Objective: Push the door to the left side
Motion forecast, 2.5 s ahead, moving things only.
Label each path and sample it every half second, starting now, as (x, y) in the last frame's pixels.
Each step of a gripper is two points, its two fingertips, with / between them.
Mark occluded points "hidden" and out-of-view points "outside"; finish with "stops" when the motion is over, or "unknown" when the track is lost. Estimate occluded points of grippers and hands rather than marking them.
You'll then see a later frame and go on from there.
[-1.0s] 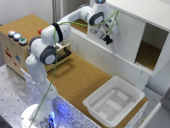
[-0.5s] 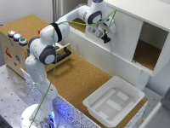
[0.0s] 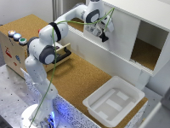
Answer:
white sliding cabinet door: (109, 29) (107, 27) (104, 26) (101, 24) (98, 22) (96, 21)
gripper: (105, 31)/(103, 30) (103, 30)/(101, 29) (100, 28)/(98, 27) (97, 27)/(95, 26) (94, 25)/(92, 24) (92, 24)/(89, 23)

